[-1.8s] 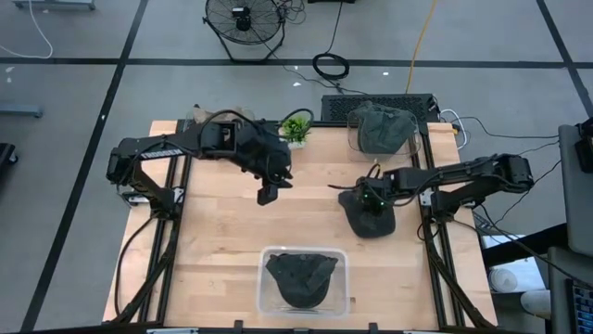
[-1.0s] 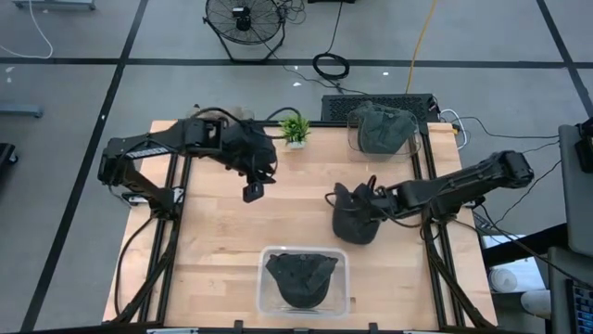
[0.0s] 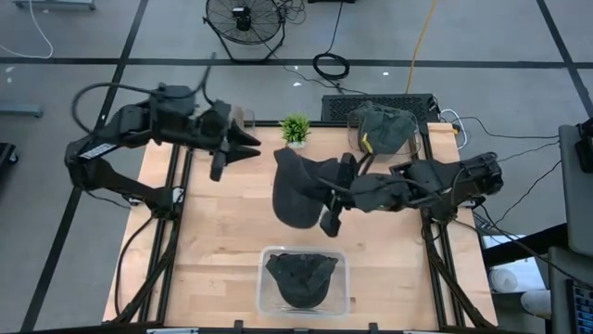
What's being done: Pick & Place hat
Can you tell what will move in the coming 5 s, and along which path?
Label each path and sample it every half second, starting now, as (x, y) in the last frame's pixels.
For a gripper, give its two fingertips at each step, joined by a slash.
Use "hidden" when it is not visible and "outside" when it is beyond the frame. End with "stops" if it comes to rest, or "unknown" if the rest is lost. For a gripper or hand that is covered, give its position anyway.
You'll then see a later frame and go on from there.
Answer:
black baseball cap: (301, 187) (309, 216) (301, 252) (302, 267) (297, 275) (296, 278) (296, 281) (298, 283) stops
robot's left gripper: (261, 145)/(261, 154) (259, 123)/(255, 131) (260, 141)/(256, 148) (267, 181)/(268, 189) (272, 216)/(272, 226) (272, 229)/(272, 238) (274, 257)/(273, 268) (270, 248)/(271, 258) (269, 247)/(270, 258) (271, 245)/(272, 256) (278, 273)/(275, 285)
robot's right gripper: (307, 189)/(307, 189) (317, 219)/(317, 219) (308, 253)/(308, 253) (308, 264)/(308, 264) (302, 278)/(302, 277) (296, 294)/(297, 290) (309, 283)/(311, 278) (296, 258)/(297, 254) (327, 285)/(327, 281) (323, 296)/(324, 293) (333, 281)/(334, 278)

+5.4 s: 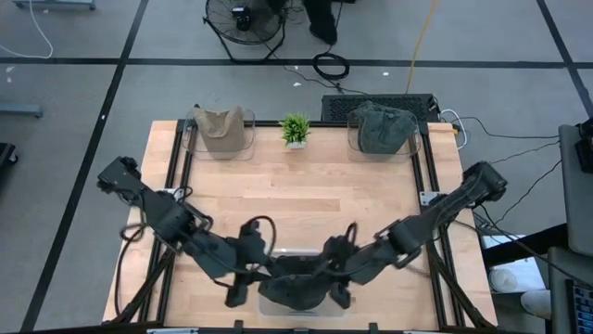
black baseball cap: (297, 287) (299, 285) (301, 284) (303, 282) (303, 282) (302, 281) (302, 280) (302, 288) (302, 295) stops
translucent plastic bin: (303, 282) (303, 282) (303, 282) (303, 282) (302, 282) (301, 282) (301, 282) (300, 291) (300, 298) stops
robot's left gripper: (274, 269)/(272, 281) (285, 298)/(284, 309) (290, 282)/(291, 292) (290, 275)/(290, 285) (290, 271)/(290, 280) (286, 270)/(286, 279) (289, 227)/(291, 236) (287, 237)/(288, 246) (284, 248)/(285, 257) (281, 252)/(282, 261) (278, 215)/(280, 224)
robot's right gripper: (318, 279)/(318, 277) (306, 289)/(306, 288) (317, 283)/(317, 283) (319, 276)/(319, 276) (317, 276)/(317, 276) (319, 272)/(319, 271) (318, 238)/(319, 237) (317, 253)/(317, 253) (322, 256)/(323, 255) (321, 248)/(321, 247) (338, 229)/(339, 229)

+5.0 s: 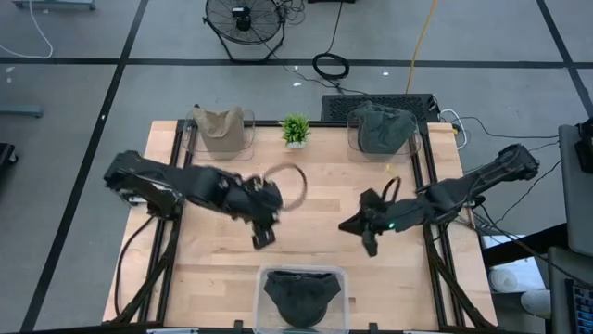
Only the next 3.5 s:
robot's left gripper: (278, 215)/(280, 224) (288, 171)/(290, 180) (279, 166)/(279, 166) (253, 166)/(252, 167) (247, 157)/(247, 159) (246, 155)/(246, 156) (248, 163)/(248, 165) (241, 172)/(241, 174)
robot's right gripper: (338, 229)/(339, 229) (360, 187)/(360, 187) (373, 181)/(373, 181) (384, 176)/(384, 176) (369, 199)/(369, 199) (363, 204)/(363, 204) (363, 206)/(363, 206) (368, 195)/(368, 195)

